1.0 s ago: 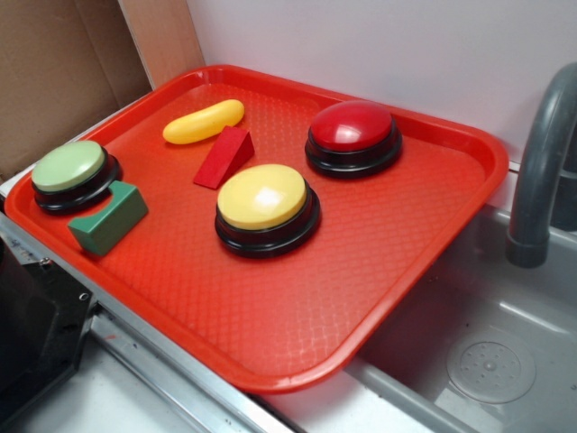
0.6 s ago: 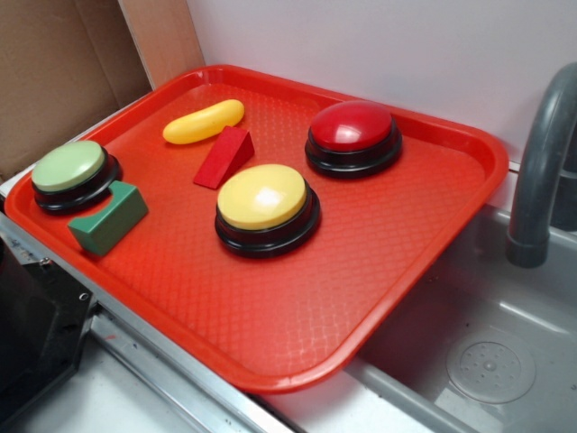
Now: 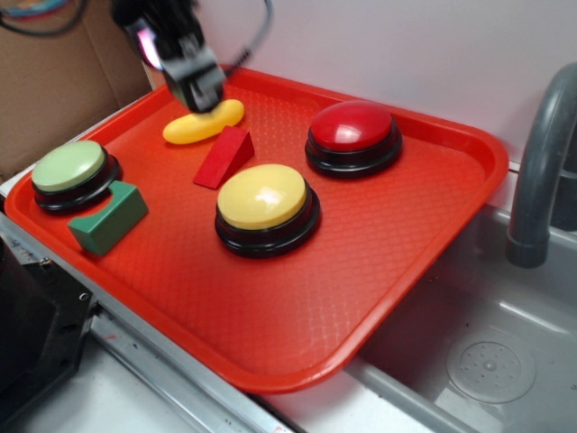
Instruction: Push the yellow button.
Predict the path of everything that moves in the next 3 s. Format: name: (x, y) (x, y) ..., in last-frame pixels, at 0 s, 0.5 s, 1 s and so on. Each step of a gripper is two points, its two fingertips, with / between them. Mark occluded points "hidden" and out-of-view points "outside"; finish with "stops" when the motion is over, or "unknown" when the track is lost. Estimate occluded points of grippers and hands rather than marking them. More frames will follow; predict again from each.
yellow button with black base: (268, 210) (260, 212) (224, 222) (207, 232) stops
robot's right gripper: (176, 75)/(210, 111) (228, 165)/(258, 203) (282, 181)/(309, 222) (241, 119)/(266, 155) (174, 72)/(200, 104) (130, 48)/(155, 77) (101, 32)/(128, 61)

